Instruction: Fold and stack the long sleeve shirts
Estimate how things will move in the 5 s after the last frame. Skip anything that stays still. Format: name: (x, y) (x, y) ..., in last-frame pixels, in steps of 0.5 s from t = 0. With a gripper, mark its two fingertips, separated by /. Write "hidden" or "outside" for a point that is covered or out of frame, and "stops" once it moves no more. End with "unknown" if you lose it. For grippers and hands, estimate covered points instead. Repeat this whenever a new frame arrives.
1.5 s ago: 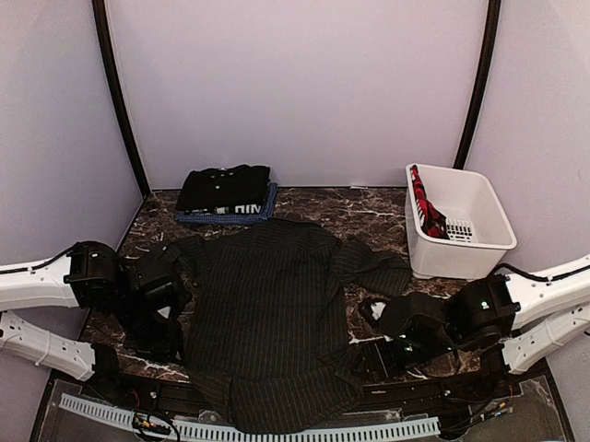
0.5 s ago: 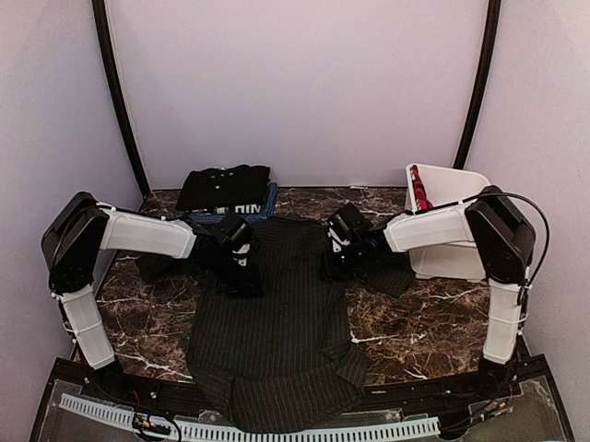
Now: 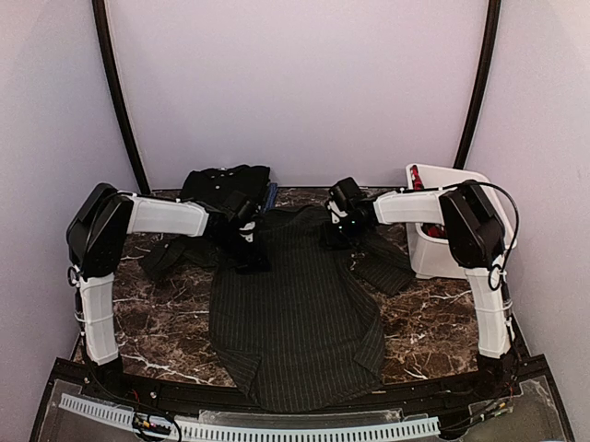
dark pinstriped long sleeve shirt: (290, 302) (289, 303) (288, 303) (288, 304) (288, 304) (268, 307) (262, 308) stops
robot's left gripper: (258, 272)/(270, 269) (267, 314)/(281, 313) (242, 365)/(257, 366) (198, 359)/(212, 358) (240, 322)/(256, 321) (210, 325)/(222, 323) (203, 310)/(217, 308) (202, 317)/(215, 316) (196, 318)/(208, 315) (192, 315)/(203, 311) (192, 315)/(203, 311)
robot's right gripper: (320, 245)/(334, 245) (315, 241)/(333, 238) (299, 286)/(318, 281) (312, 290)/(332, 285) (315, 307)/(336, 302) (303, 344)/(324, 336) (318, 261)/(338, 260) (305, 283)/(321, 280) (345, 282)/(361, 280) (355, 279)/(370, 277) (337, 261)/(346, 261)

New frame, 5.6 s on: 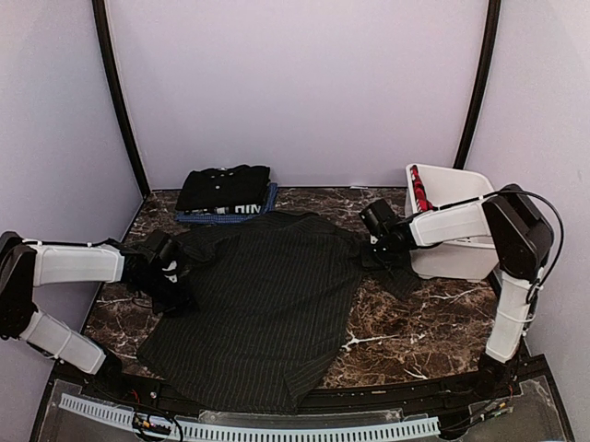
robot's left gripper: (187, 313)/(198, 308) (218, 301)/(232, 299) (261, 369)/(277, 373) (277, 387)/(294, 390) (301, 380)/(312, 381) (324, 392)/(336, 395) (320, 390)/(346, 399) (330, 396)/(354, 406) (331, 376)/(355, 385) (330, 366)/(351, 371) (318, 376)/(328, 377)
robot's right gripper: (365, 261)/(376, 261) (340, 253)/(360, 249) (370, 239)/(408, 242) (390, 250)/(418, 254) (391, 267)/(417, 271) (391, 284)/(418, 287) (401, 281)/(423, 287) (415, 279)/(436, 286) (405, 282)/(421, 287) (410, 282)/(411, 282) (386, 247)/(386, 247)

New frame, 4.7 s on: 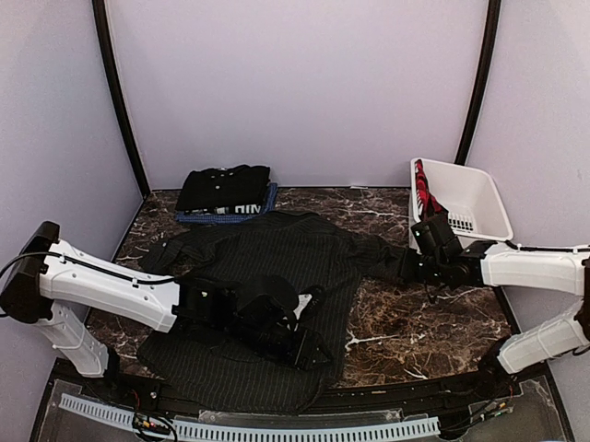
robot's left gripper: (316, 362)/(333, 364) (323, 397)/(332, 399) (337, 394)/(352, 399) (295, 302)/(311, 300) (290, 272)/(305, 269) (291, 273)/(305, 268) (288, 270)/(301, 264) (298, 262)/(310, 256) (298, 261)/(310, 256) (286, 258)/(298, 251) (280, 268)/(291, 252)
robot's right gripper: (405, 266)/(405, 266) (364, 248)/(364, 248) (318, 268)/(325, 266) (305, 252)/(328, 247) (301, 237)/(322, 233) (319, 248)/(337, 245) (329, 256)/(346, 255) (321, 258)/(338, 257) (323, 260)/(339, 262) (322, 256)/(325, 257) (294, 272)/(294, 272)

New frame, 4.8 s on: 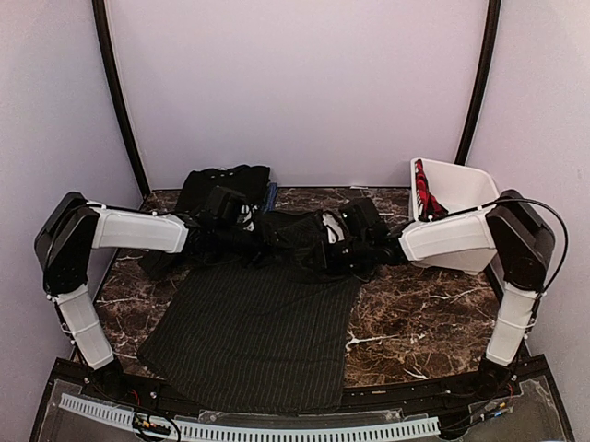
dark pinstriped long sleeve shirt: (258, 311) (258, 311) (258, 311) (258, 311) (258, 305) (258, 299) (257, 304) (256, 308) (258, 307) (275, 300) (281, 299)
robot's left gripper: (282, 259)/(293, 247) (277, 278)/(290, 258) (275, 292)/(288, 275) (291, 259)/(292, 258) (290, 187)/(291, 187) (242, 156)/(243, 155) (219, 210)/(219, 209) (213, 217)/(214, 217) (212, 215)/(212, 214) (225, 216)/(225, 215) (245, 220)/(246, 219)
robot's right gripper: (303, 264)/(303, 264) (290, 284)/(290, 284) (289, 286)/(289, 286) (289, 279)/(303, 271) (341, 226)/(359, 225) (352, 233)/(370, 233) (340, 244)/(356, 245) (342, 234)/(357, 236) (345, 242)/(358, 244) (358, 216)/(358, 216) (352, 210)/(366, 211)

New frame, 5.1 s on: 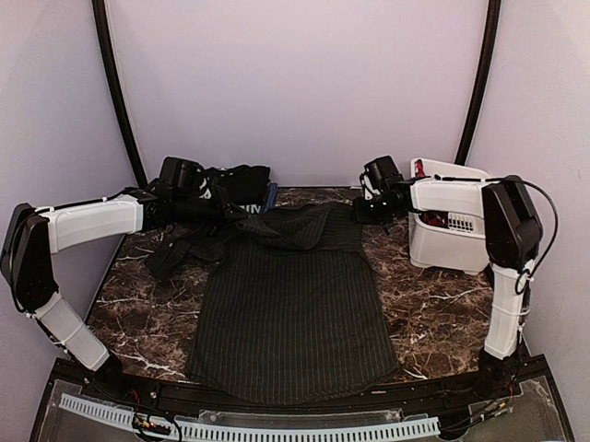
dark pinstriped long sleeve shirt: (282, 299) (282, 299) (282, 299) (282, 299) (282, 298) (276, 289) (268, 286) (262, 285) stops
robot's left gripper: (246, 217)/(247, 216) (243, 223)/(243, 222) (235, 229)/(235, 229) (235, 226)/(235, 225) (234, 210)/(235, 209) (230, 171)/(230, 170) (193, 159)/(194, 158) (189, 156)/(189, 155) (184, 137)/(184, 137) (188, 143)/(188, 143) (188, 144)/(189, 143)
robot's right gripper: (351, 217)/(366, 218) (348, 269)/(364, 268) (363, 316)/(380, 315) (393, 350)/(408, 351) (390, 357)/(394, 358) (377, 347)/(377, 347) (345, 353)/(345, 353) (321, 361)/(321, 361) (315, 361)/(315, 361) (303, 364)/(306, 364) (309, 347)/(320, 344)

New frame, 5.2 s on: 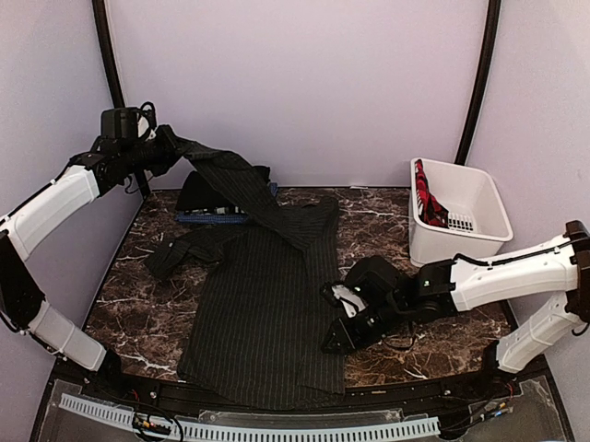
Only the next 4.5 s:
dark pinstriped long sleeve shirt: (258, 285) (259, 289) (258, 302) stops
robot's left gripper: (190, 145)/(190, 144) (197, 149)/(198, 148) (247, 218)/(248, 217) (243, 237)/(243, 237) (237, 227)/(237, 227) (238, 228)/(238, 227) (240, 230)/(240, 229) (238, 225)/(245, 205) (219, 204)/(237, 202) (239, 210)/(251, 223)
robot's right gripper: (322, 351)/(330, 348) (335, 381)/(340, 379) (317, 316)/(330, 314) (268, 273)/(286, 274) (239, 251)/(261, 243) (233, 252)/(253, 236) (233, 250)/(243, 241) (250, 244)/(250, 244) (259, 242)/(259, 242) (260, 244)/(260, 244)

